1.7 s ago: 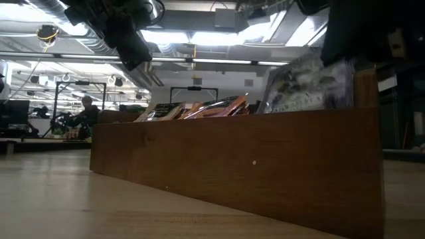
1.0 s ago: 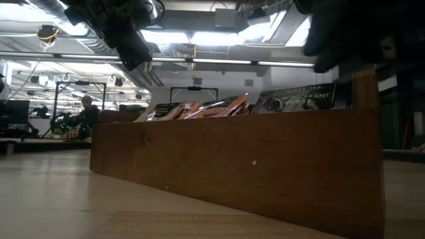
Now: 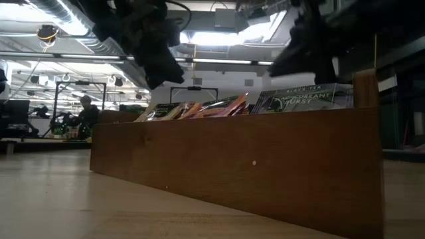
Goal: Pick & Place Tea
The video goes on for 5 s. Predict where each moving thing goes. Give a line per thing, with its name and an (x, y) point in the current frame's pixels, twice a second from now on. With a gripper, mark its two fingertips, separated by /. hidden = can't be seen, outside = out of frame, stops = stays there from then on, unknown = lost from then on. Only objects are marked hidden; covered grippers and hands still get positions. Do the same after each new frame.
robot's left gripper: (182, 80)/(182, 74) (191, 85)/(195, 78) (200, 80)/(203, 73) (207, 116)/(212, 111) (203, 147)/(203, 147) (202, 167)/(203, 167) stops
robot's right gripper: (267, 67)/(269, 72) (267, 98)/(268, 100) (265, 103)/(266, 105) (264, 106)/(265, 108) (260, 112)/(261, 115) (257, 116)/(258, 119) (250, 139)/(262, 153) (226, 141)/(236, 154) (233, 145)/(242, 155) (242, 146)/(252, 156) (235, 148)/(244, 158)

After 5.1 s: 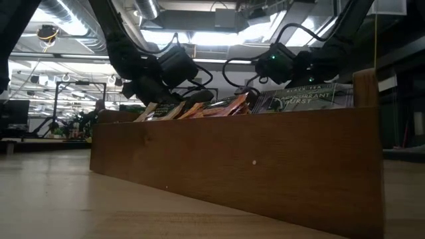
purple blackcurrant tea packet: hidden hidden hidden (251, 100) (250, 69) (250, 56) (242, 46) (240, 42) (237, 45) (234, 49) (232, 53)
robot's left gripper: (202, 167)/(202, 167) (202, 167)/(202, 167) (198, 154)/(199, 153) (199, 124)/(208, 114) (228, 73)/(228, 62) (228, 65)/(227, 53) (230, 65)/(230, 52) (232, 63)/(232, 51) (235, 58)/(234, 48) (235, 55)/(235, 55) (233, 60)/(233, 60)
robot's right gripper: (235, 148)/(244, 158) (228, 140)/(236, 150) (232, 143)/(232, 143) (248, 104)/(248, 104) (257, 64)/(257, 64) (257, 54)/(257, 54) (250, 43)/(250, 43) (247, 39)/(247, 39) (240, 47)/(240, 47) (240, 47)/(240, 46) (245, 33)/(248, 31)

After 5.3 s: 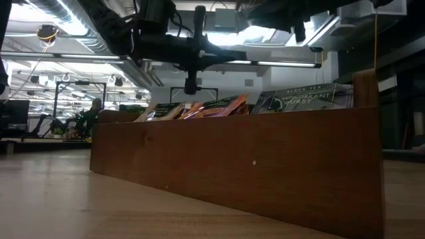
purple blackcurrant tea packet: (232, 56) (238, 51) (239, 44) (240, 38) (240, 47) (241, 51) (246, 53) (258, 49) (277, 39) (295, 31) (303, 40)
robot's left gripper: (235, 58)/(235, 58) (238, 48)/(238, 47) (239, 43)/(239, 42) (245, 29)/(245, 29) (244, 44)/(244, 42) (244, 44)/(244, 42) (243, 48)/(243, 41) (236, 63)/(237, 49) (224, 77)/(225, 63) (225, 65)/(223, 48) (229, 63)/(227, 45)
robot's right gripper: (250, 16)/(253, 23) (253, 28)/(255, 39) (254, 36)/(257, 46) (252, 30)/(253, 35) (253, 34)/(253, 35) (255, 41)/(256, 41) (260, 45)/(260, 45) (275, 36)/(275, 36) outside outside (329, 27)/(329, 27)

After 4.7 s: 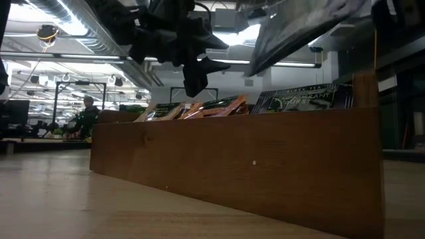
purple blackcurrant tea packet: (303, 28) (303, 51) (302, 75) (302, 93) (299, 108) stops
robot's left gripper: (228, 64)/(226, 45) (229, 63)/(227, 45) (229, 64)/(228, 45) (229, 64)/(228, 45) (229, 64)/(228, 45) (229, 64)/(228, 45) (230, 63)/(229, 44) (236, 50)/(235, 31) stops
robot's right gripper: outside (329, 40)/(329, 40) (305, 52)/(305, 52) (316, 46)/(317, 47) (309, 32)/(320, 52) outside/(262, 11) outside outside outside/(380, 5) outside/(387, 11) (411, 4)/(388, 16)

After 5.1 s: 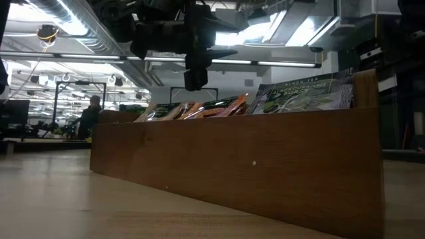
robot's left gripper: (235, 49)/(235, 29) (235, 49)/(236, 28) (235, 49)/(235, 28) (235, 44)/(233, 23) (234, 42)/(232, 19) (235, 42)/(232, 20) (233, 38)/(228, 16) (157, 54)/(145, 34) (115, 43)/(98, 26) (119, 39)/(107, 25) (109, 42)/(99, 30)
robot's right gripper: (409, 5)/(387, 17) (393, 26)/(376, 35) (391, 44)/(376, 54) (400, 11)/(382, 21) (398, 23)/(380, 32) (388, 26)/(373, 37) (365, 35)/(355, 46) stops

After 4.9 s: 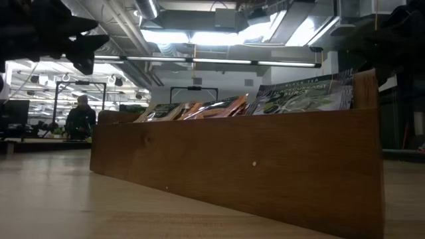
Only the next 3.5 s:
robot's left gripper: (110, 39)/(99, 26) (108, 46)/(97, 33) (105, 50)/(92, 37) stops

